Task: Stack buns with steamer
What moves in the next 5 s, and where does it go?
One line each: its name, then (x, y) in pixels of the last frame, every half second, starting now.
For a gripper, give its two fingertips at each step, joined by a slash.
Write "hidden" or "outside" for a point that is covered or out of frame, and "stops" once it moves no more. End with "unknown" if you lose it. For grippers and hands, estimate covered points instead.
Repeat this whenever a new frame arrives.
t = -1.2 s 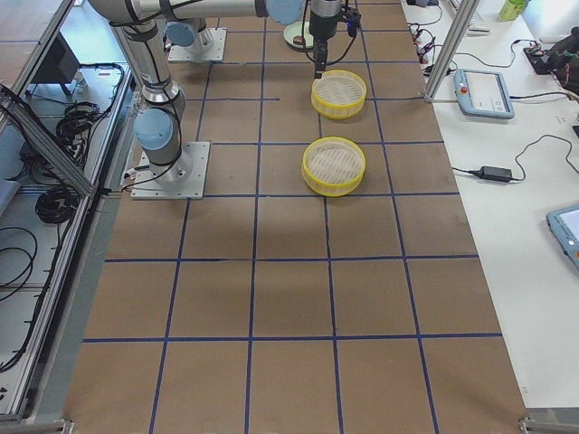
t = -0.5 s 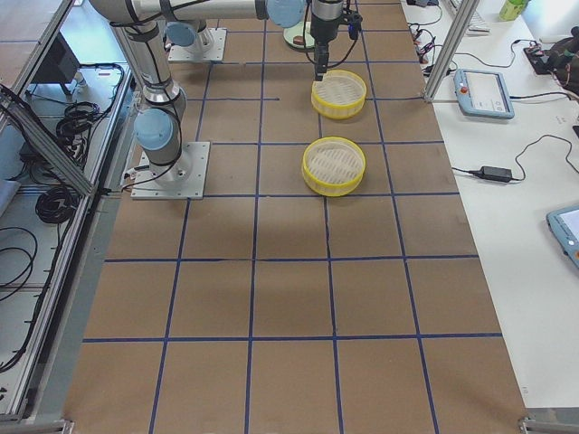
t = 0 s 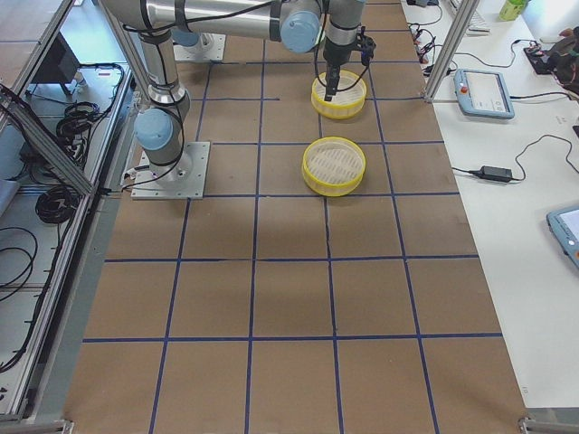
yellow steamer basket: (334, 166) (334, 166) (334, 166) (334, 166) (334, 166) (334, 166) (334, 166) (343, 160) (353, 153) (356, 130) (352, 94)
white bun: hidden hidden (311, 28) (312, 25) (314, 23) (319, 38) (328, 63) hidden hidden hidden hidden
left gripper: outside outside (310, 23)/(311, 17) (311, 23)/(312, 18) (313, 23)/(314, 18) (318, 39)/(319, 34) (326, 64)/(328, 59) (318, 48)/(320, 43) (310, 31)/(311, 26) (304, 28)/(305, 23) (301, 38)/(302, 32)
right gripper: (327, 101)/(330, 95) (344, 132)/(346, 126) (358, 162)/(360, 155) (352, 176)/(355, 169) (346, 190)/(349, 183) (343, 196)/(346, 189) (343, 197)/(345, 191) (350, 187)/(351, 182) (357, 178)/(358, 173) (355, 153)/(356, 148) (345, 114)/(346, 109)

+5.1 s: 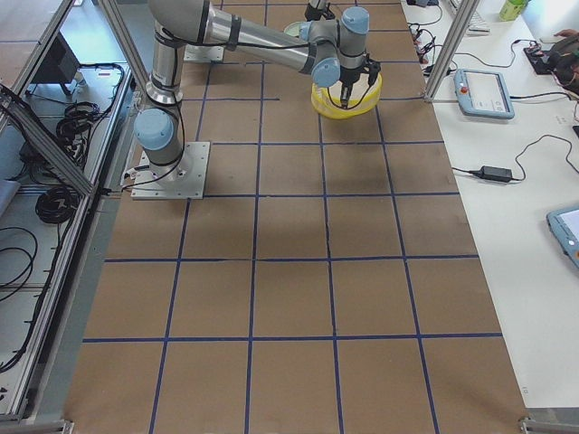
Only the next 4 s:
yellow steamer basket: (352, 89) (348, 86) (344, 84) (339, 81) stops
left gripper: (300, 39)/(301, 33) (309, 48)/(310, 42) (318, 57)/(319, 51) (327, 66)/(328, 60) (326, 61)/(327, 55) (325, 55)/(326, 50) outside outside outside
right gripper: (344, 108)/(345, 104) (340, 105)/(341, 101) (336, 102)/(337, 98) (332, 99)/(333, 95) (333, 100)/(335, 95) (335, 101)/(337, 95) (333, 98)/(335, 92) (327, 92)/(329, 86) (314, 74)/(316, 68)

